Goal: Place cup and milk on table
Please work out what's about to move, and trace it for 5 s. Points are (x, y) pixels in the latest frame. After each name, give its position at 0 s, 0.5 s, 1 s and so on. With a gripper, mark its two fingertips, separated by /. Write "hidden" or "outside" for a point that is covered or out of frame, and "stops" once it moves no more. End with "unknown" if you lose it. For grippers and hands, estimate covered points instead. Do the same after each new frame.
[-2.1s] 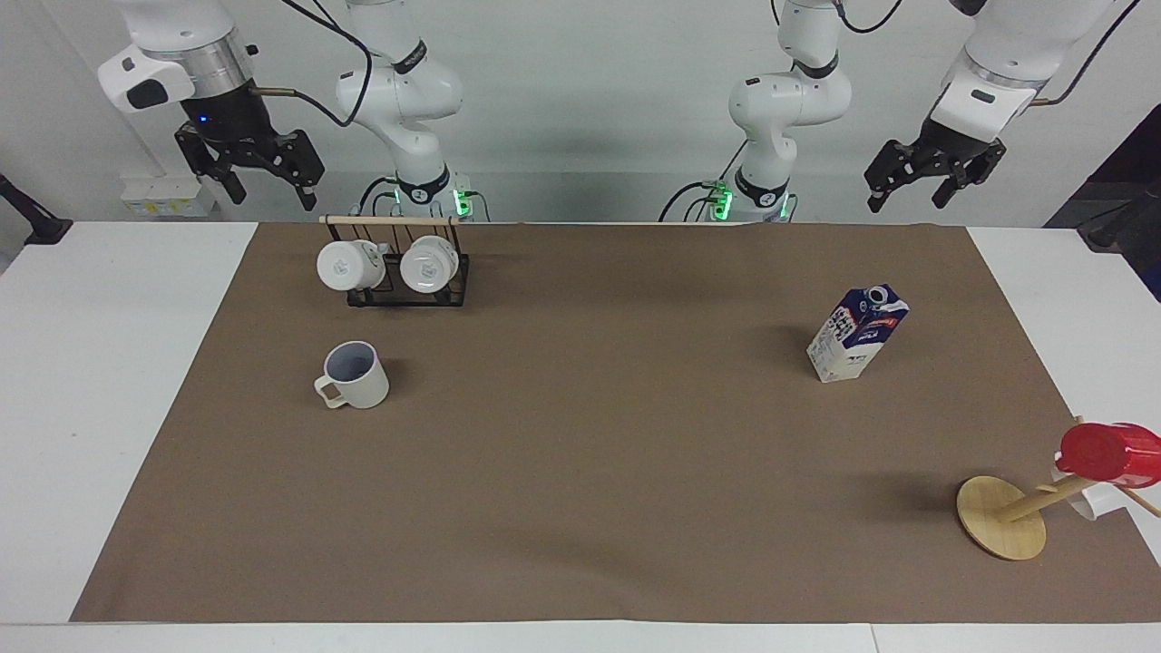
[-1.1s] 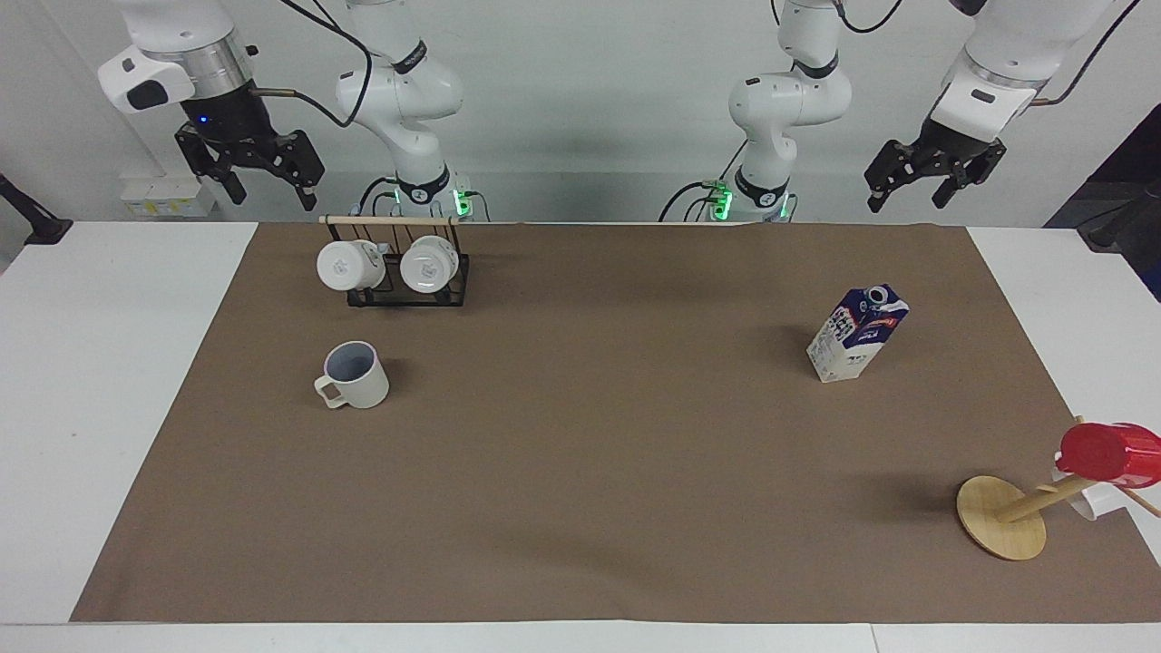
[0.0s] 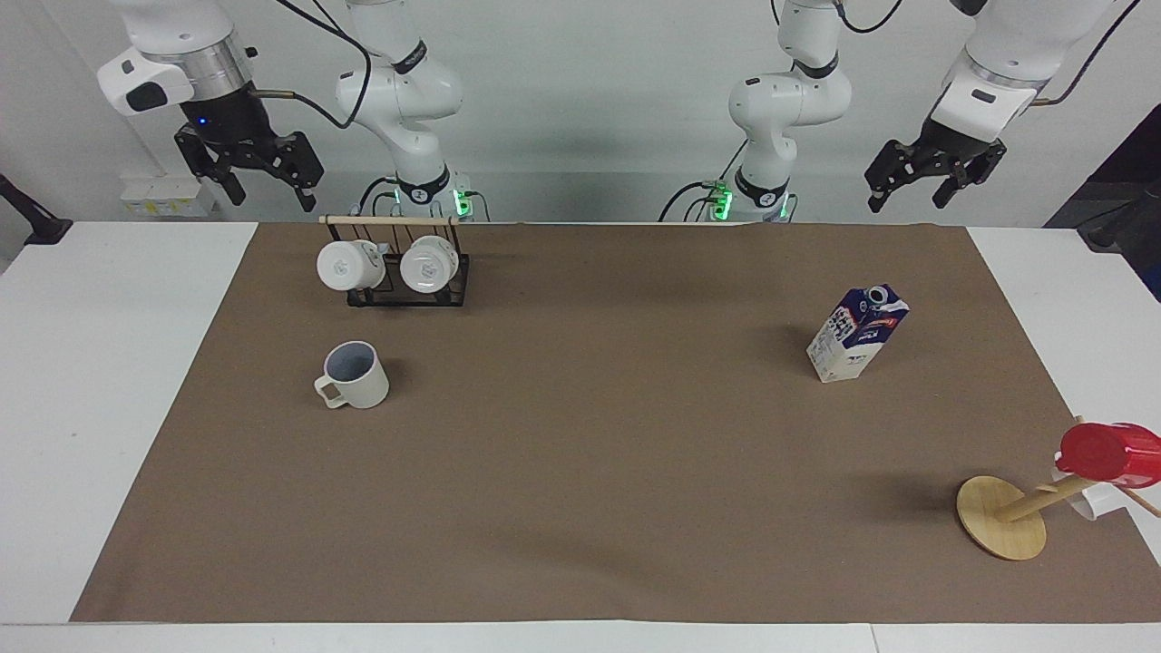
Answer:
robot's right gripper: (241, 200)/(307, 207) (241, 201)/(307, 207) (241, 201)/(307, 207) (241, 202)/(308, 206) (238, 204)/(305, 208) (239, 203)/(306, 208) (240, 203)/(307, 208) (240, 204)/(308, 208) (243, 207)/(310, 212) (266, 239)/(331, 242) (293, 282)/(354, 285)

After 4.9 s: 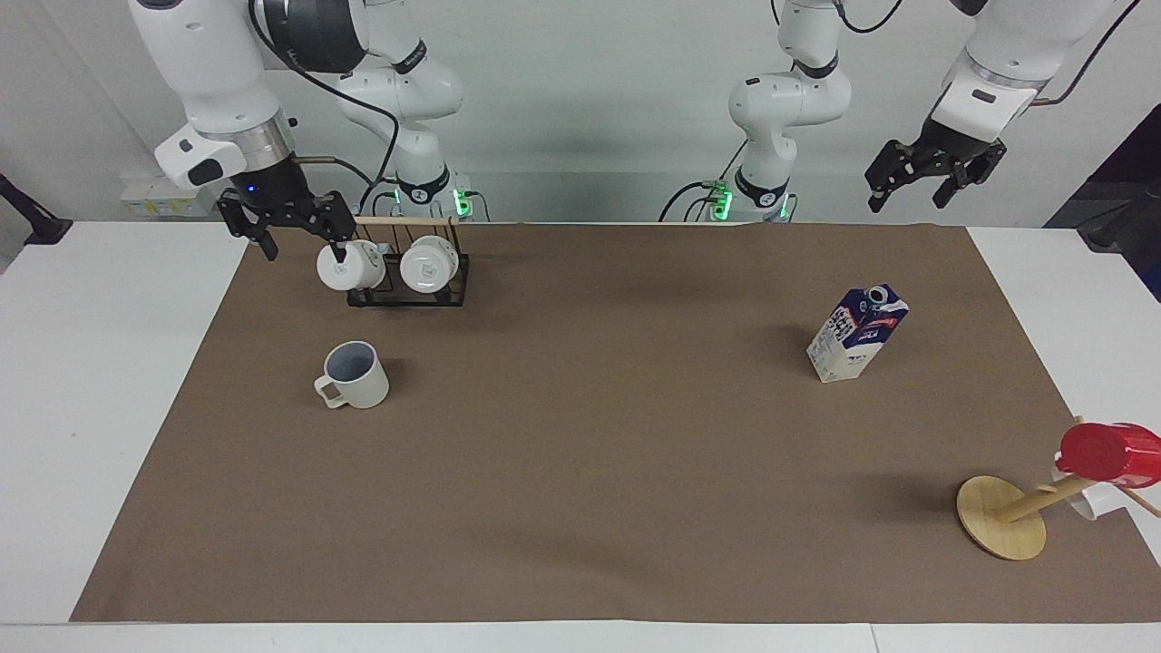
white mug with dark interior: (354, 374) (354, 374) (354, 374) (354, 374) (354, 374) (354, 377) (351, 387) (346, 388) (340, 366) (326, 316) (349, 303)
robot's right gripper: (287, 275)/(350, 277) (317, 316)/(375, 319) (343, 359)/(397, 362) (350, 371)/(402, 376) (349, 375)/(398, 383) (356, 380)/(392, 389) (372, 387)/(374, 388) (369, 390)/(371, 390) (362, 364)/(365, 364) (348, 306)/(350, 307) (358, 287)/(361, 287)

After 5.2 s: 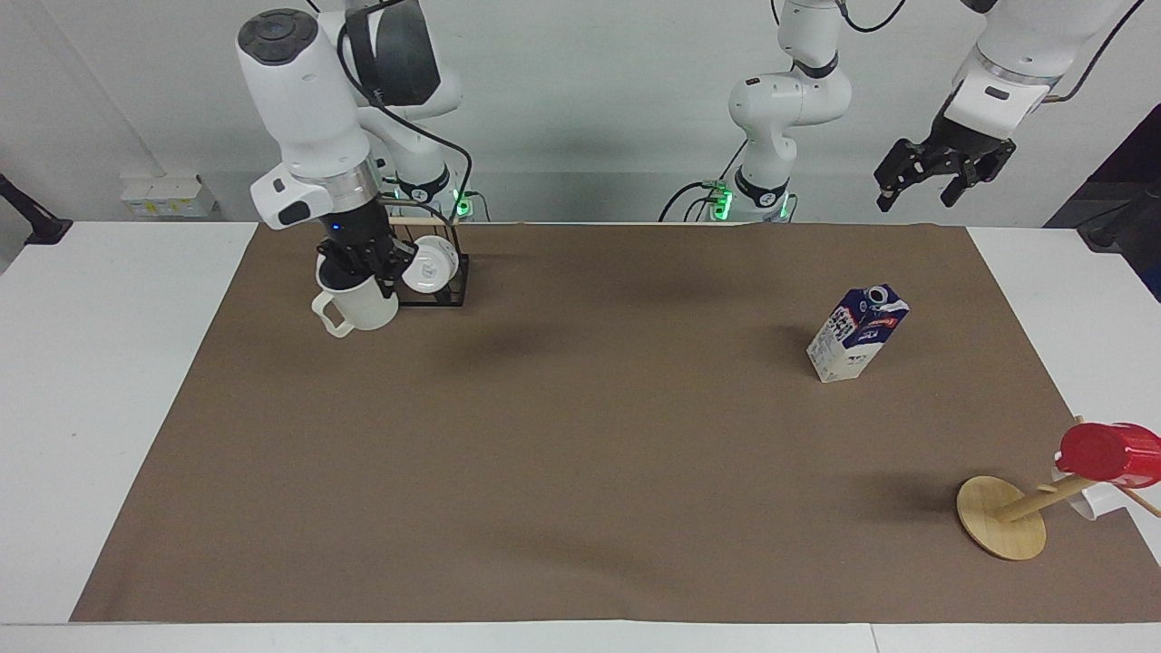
white mug with dark interior: (357, 298) (456, 324) (509, 328) (558, 346) (587, 364) (589, 375) stops
robot's left gripper: (886, 207)/(945, 202) (886, 207)/(945, 202) (889, 207)/(948, 201) (889, 207)/(948, 201) (890, 207)/(949, 201) (890, 207)/(949, 201) (890, 207)/(949, 201) (890, 207)/(949, 202) (882, 220)/(939, 214) (862, 274)/(914, 267) (846, 306)/(895, 300)
robot's right gripper: (381, 292)/(384, 293) (479, 323)/(481, 323) (535, 329)/(537, 330) (581, 350)/(584, 351) (608, 366)/(610, 367) (611, 378)/(613, 379) (609, 380)/(614, 381) (591, 372)/(631, 383) (584, 356)/(635, 369) (509, 308)/(566, 320) (428, 291)/(489, 298)

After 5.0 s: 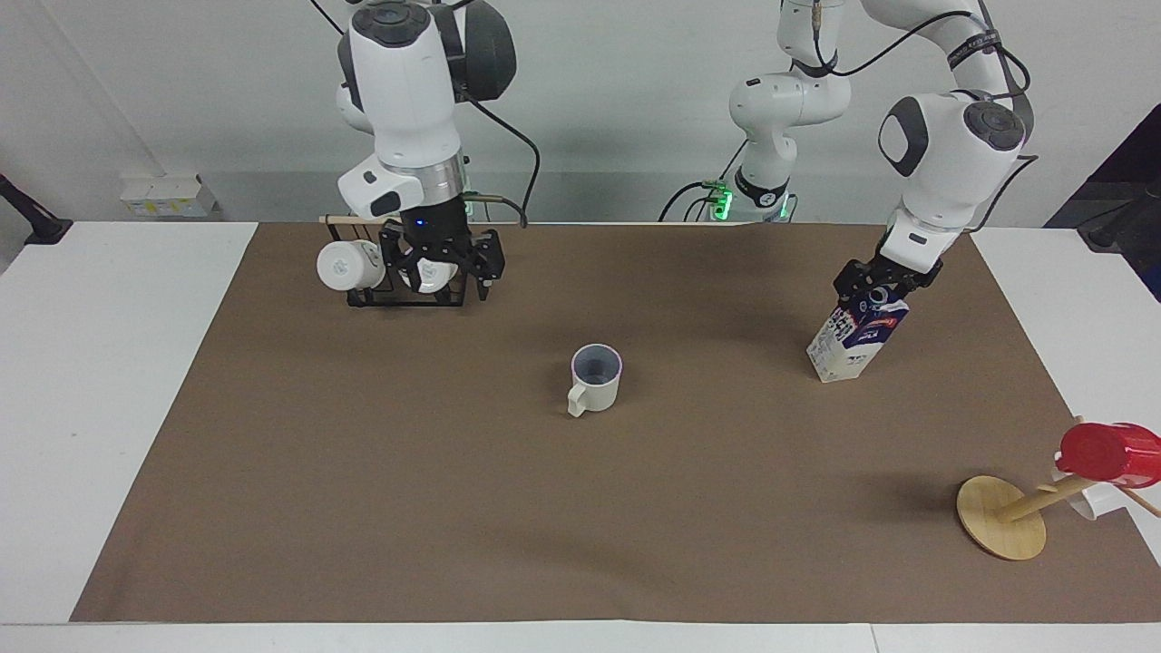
blue and white milk carton: (856, 334) (858, 334) (862, 334) (830, 346) (747, 346) (695, 360) (691, 363) (685, 362) stops
robot's left gripper: (845, 308)/(894, 301) (852, 310)/(882, 306) (859, 311)/(884, 308) (831, 323)/(854, 318) (740, 320)/(762, 316) (688, 337)/(709, 335) (683, 339)/(705, 336) (673, 335)/(695, 333) (673, 340)/(695, 338) (671, 341)/(698, 338) (663, 337)/(716, 332)
robot's right gripper: (420, 289)/(481, 296) (358, 275)/(421, 283) (293, 262)/(356, 270) (240, 243)/(302, 250) (236, 220)/(299, 228) (235, 191)/(299, 197) (243, 199)/(309, 204) stops

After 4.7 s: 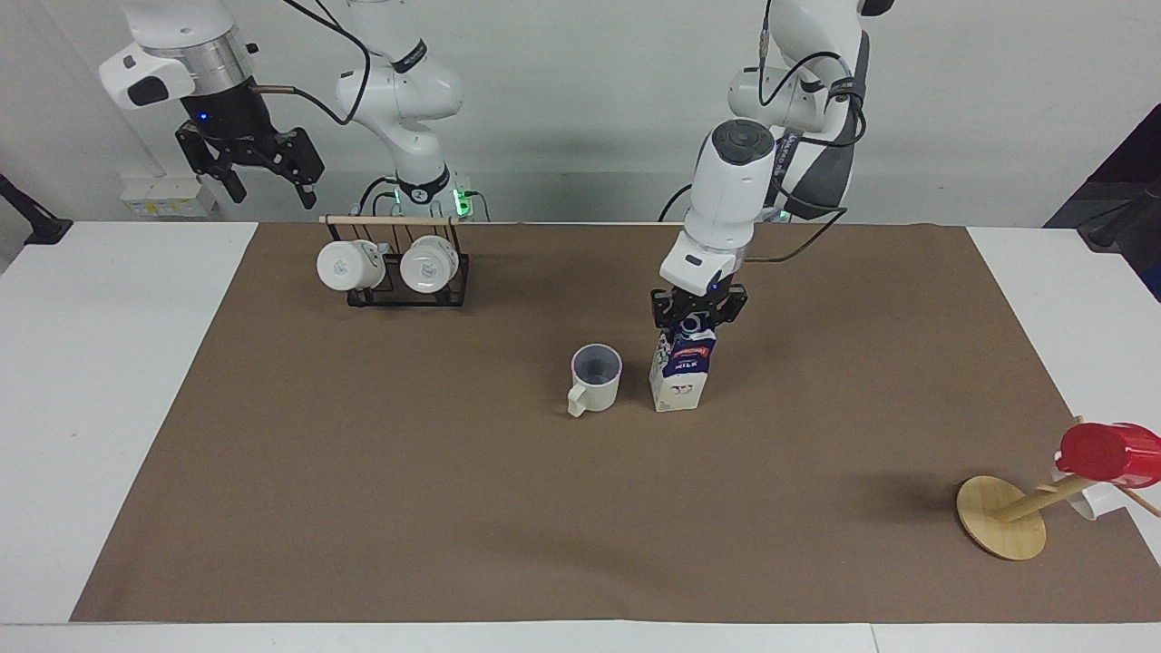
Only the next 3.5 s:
robot's left gripper: (670, 341)/(703, 338) (669, 323)/(724, 319) (758, 294)/(819, 290) (835, 270)/(897, 267) (857, 251)/(917, 248) (867, 247)/(927, 243) (877, 245)/(936, 240) (877, 244)/(937, 239)

